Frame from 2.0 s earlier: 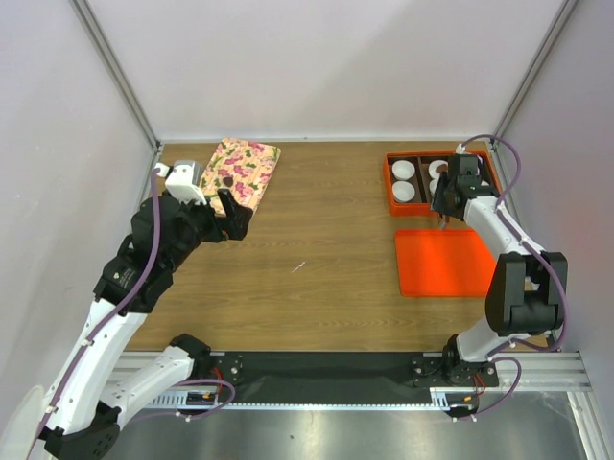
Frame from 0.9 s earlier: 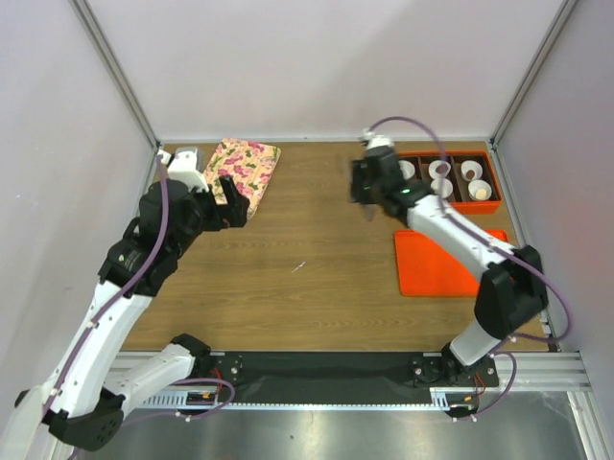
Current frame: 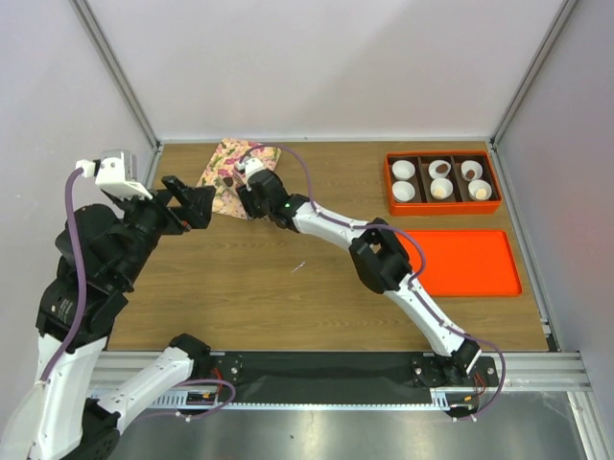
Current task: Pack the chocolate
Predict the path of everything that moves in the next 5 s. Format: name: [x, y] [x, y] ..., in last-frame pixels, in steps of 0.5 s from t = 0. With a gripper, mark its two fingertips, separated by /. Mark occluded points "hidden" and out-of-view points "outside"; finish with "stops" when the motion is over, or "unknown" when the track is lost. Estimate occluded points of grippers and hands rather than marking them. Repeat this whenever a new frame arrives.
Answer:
metal tongs: [248, 198] [248, 200] [274, 173] [337, 162] [399, 171] [410, 177] [410, 182] [410, 180] [410, 177] [320, 182] [253, 207]
dark chocolate piece: [228, 181] [228, 181] [250, 145] [317, 130] [388, 146] [401, 153] hidden hidden hidden [403, 172] [403, 172]
robot's left gripper: [174, 189]/[213, 185] [180, 192]/[219, 188] [180, 192]/[219, 188] [187, 196]/[225, 194] [195, 196]/[232, 195] [198, 197]/[235, 196] [200, 196]/[237, 195] [201, 195]/[238, 194] [200, 195]/[237, 194] [184, 187]/[223, 184] [168, 190]/[208, 187]
robot's right gripper: [246, 209]/[257, 203] [249, 214]/[258, 208] [255, 200]/[263, 195] [339, 157]/[349, 155] [405, 175]/[415, 175] [406, 182]/[415, 183] [407, 186]/[416, 186] [406, 182]/[417, 183] [406, 179]/[418, 180] [316, 182]/[329, 179] [248, 213]/[258, 207]

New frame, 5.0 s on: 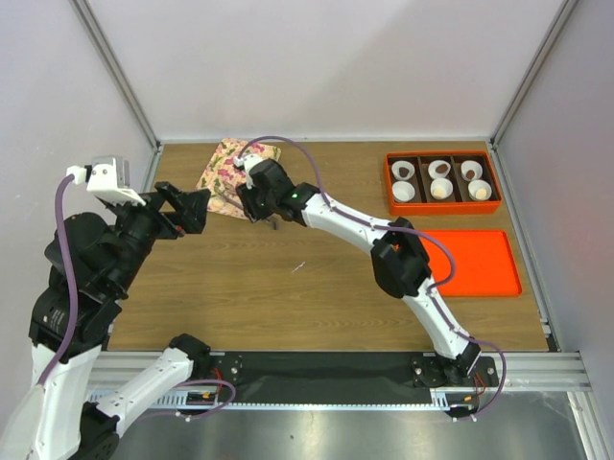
metal tongs: [248, 209] [248, 217] [246, 213] [246, 210] [249, 210] [250, 211] [250, 206] [273, 189] [373, 186] [427, 195] [422, 203]
white chocolate piece: [220, 195] [220, 195] [220, 195] [220, 195] [221, 195] [222, 195] [222, 185] [246, 163] [357, 157] [420, 165] [414, 176]
robot's left gripper: [168, 190]/[208, 188] [173, 196]/[212, 193] [175, 196]/[214, 193] [176, 195]/[215, 193] [177, 196]/[216, 193] [178, 195]/[216, 192] [181, 194]/[219, 191] [195, 193]/[232, 190] [215, 199]/[251, 198] [234, 201]/[267, 201] [237, 205]/[270, 204]
robot's right gripper: [247, 213]/[257, 207] [245, 225]/[254, 219] [243, 223]/[251, 217] [246, 219]/[253, 214] [251, 216]/[260, 210] [252, 216]/[261, 210] [254, 217]/[261, 213] [257, 190]/[264, 186] [373, 190]/[381, 188] [424, 202]/[433, 203] [418, 212]/[427, 214]

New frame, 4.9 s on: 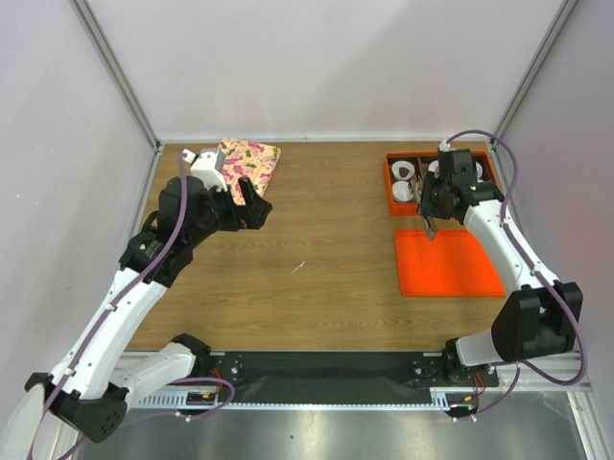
metal tongs: [423, 202] [414, 205] [413, 206] [413, 205] [414, 200] [368, 202] [344, 218] [329, 238] stops
white chocolate piece: [415, 175] [407, 183] [405, 188] [405, 194] [405, 195] hidden hidden [405, 195] stops
robot's left gripper: [237, 205]/[269, 205] [237, 204]/[269, 204] [234, 204]/[267, 203] [234, 204]/[267, 204] [231, 205]/[265, 204] [228, 202]/[262, 201] [222, 205]/[256, 203] [222, 206]/[256, 204] [222, 209]/[256, 208] [249, 227]/[279, 233] [253, 233]/[283, 239]
robot's right gripper: [419, 211]/[428, 212] [409, 212]/[418, 213] [409, 210]/[418, 211] [407, 211]/[418, 212] [408, 207]/[421, 209] [368, 201]/[381, 201] [330, 233]/[342, 232] [319, 245]/[342, 242] [323, 222]/[355, 221] [423, 231]/[446, 252] [478, 273]/[488, 295]

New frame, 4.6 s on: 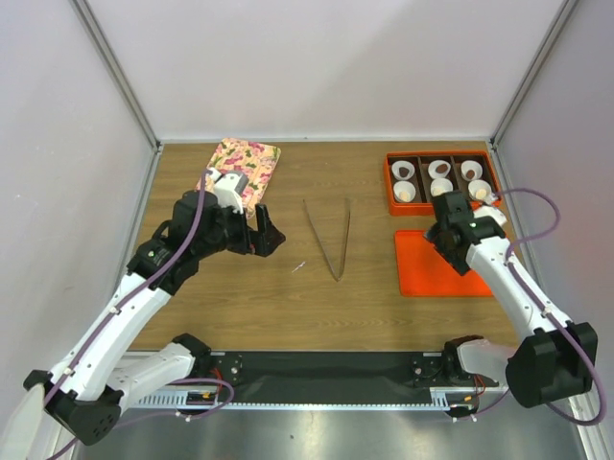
orange box lid: [457, 263] [457, 263] [456, 263] [453, 262] [448, 250] [416, 219] [378, 208] [378, 210] [357, 206] [356, 199] [362, 198]
robot's left gripper: [253, 231]/[283, 237] [252, 233]/[282, 239] [250, 231]/[280, 237] [247, 229]/[278, 235] [257, 227]/[287, 232] [296, 195]/[321, 201] [335, 202]/[351, 209] [347, 210]/[349, 211] [337, 213]/[341, 215] [337, 210]/[341, 212] [345, 213]/[349, 216]
robot's right gripper: [436, 241]/[458, 263] [474, 279]/[484, 301] [464, 290]/[474, 312] [469, 295]/[469, 295] [479, 281]/[479, 281] [448, 245]/[448, 245] [415, 225]/[415, 225] [408, 222]/[413, 227] [410, 185]/[425, 206] [373, 164]/[391, 184] [369, 160]/[387, 178]

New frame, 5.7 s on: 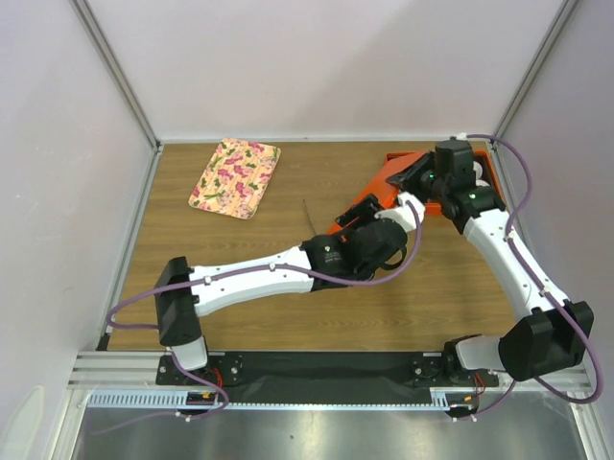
orange box lid: [380, 196] [419, 149] [442, 123] [443, 142] [442, 153] [441, 159] [442, 165] [443, 170] stops
robot's left gripper: [354, 206]/[373, 223] [335, 188]/[368, 202] [345, 185]/[373, 187] [363, 173]/[388, 172] [374, 183]/[397, 183] [384, 179]/[407, 180] [385, 186]/[408, 187] [385, 188]/[408, 188] stops
robot's right gripper: [389, 179]/[391, 183] [439, 133]/[441, 136] [462, 116]/[463, 118] [462, 136]/[462, 138] [466, 146]/[466, 148] [468, 159]/[467, 162] [470, 166]/[468, 171] [467, 176]/[465, 184] [468, 182]/[467, 191] [471, 187]/[470, 195] [474, 188]/[473, 197]

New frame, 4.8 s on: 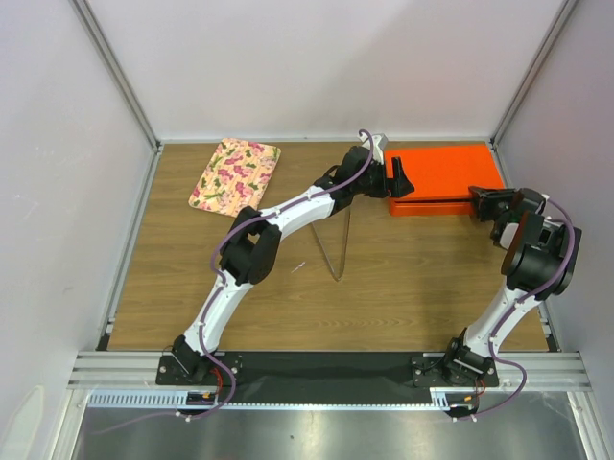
robot's left gripper: [390, 189]/[413, 189] [390, 190]/[413, 190] [389, 190]/[412, 190] [387, 199]/[410, 197] [387, 200]/[410, 198] [386, 203]/[408, 201] [383, 210]/[405, 208] [391, 187]/[413, 186] [394, 185]/[416, 184] [393, 187]/[415, 186] [395, 190]/[416, 189]
robot's right gripper: [472, 188]/[471, 195] [480, 195]/[480, 205] [484, 201]/[486, 212] [481, 190]/[486, 204] [478, 192]/[480, 200] [481, 194]/[481, 194] [485, 212]/[485, 213] [475, 163]/[475, 163] [478, 189]/[478, 189] [465, 179]/[465, 179] [465, 193]/[465, 193]

